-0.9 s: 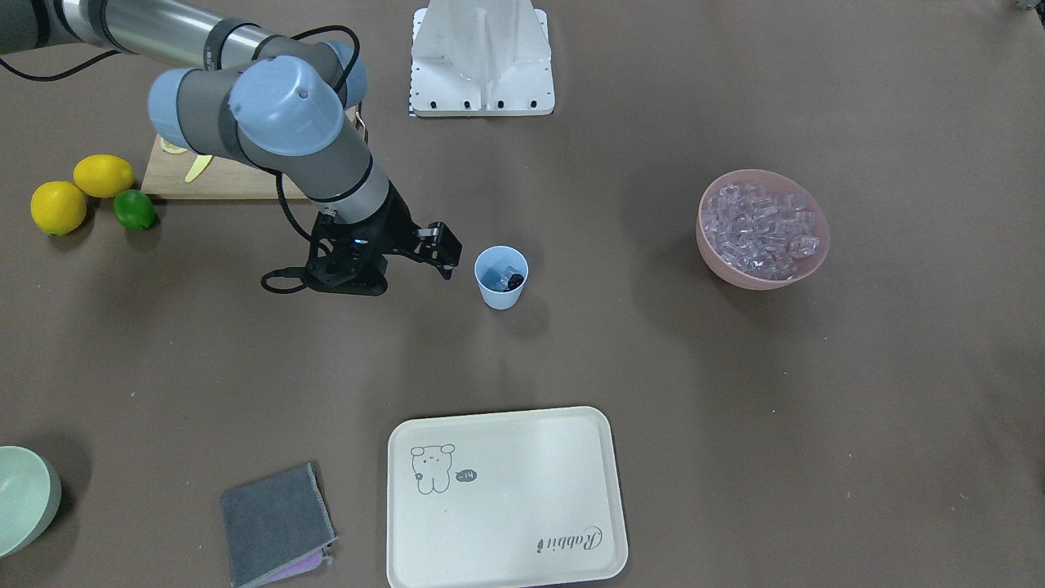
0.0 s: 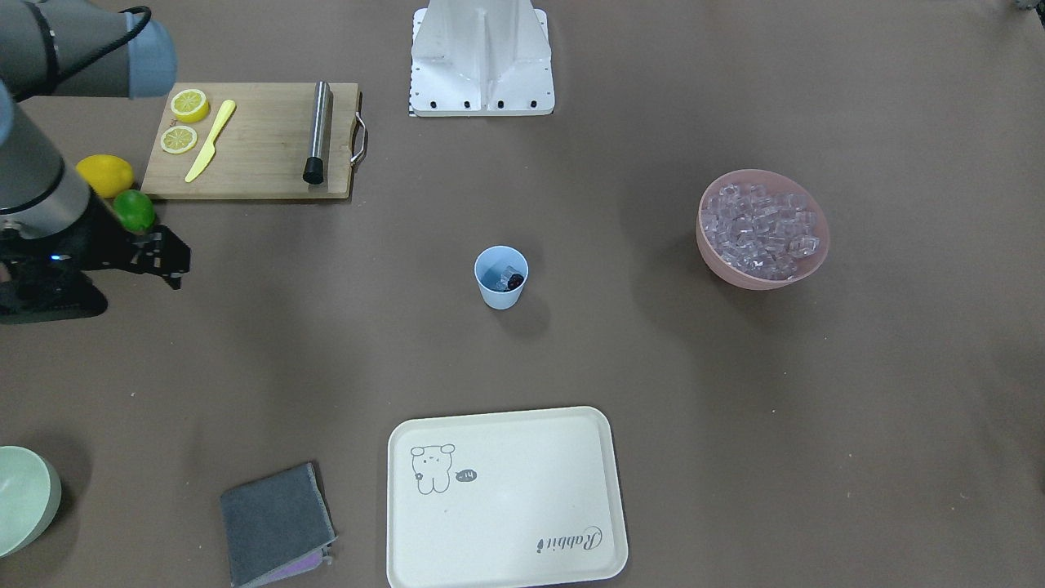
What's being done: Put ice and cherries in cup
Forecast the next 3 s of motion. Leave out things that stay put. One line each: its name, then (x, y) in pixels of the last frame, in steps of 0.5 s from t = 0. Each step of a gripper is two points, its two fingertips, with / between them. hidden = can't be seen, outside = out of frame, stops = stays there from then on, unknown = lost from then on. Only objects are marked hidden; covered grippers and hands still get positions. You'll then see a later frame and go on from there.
robot's right gripper: (178, 283)/(96, 289) outside outside outside outside outside outside

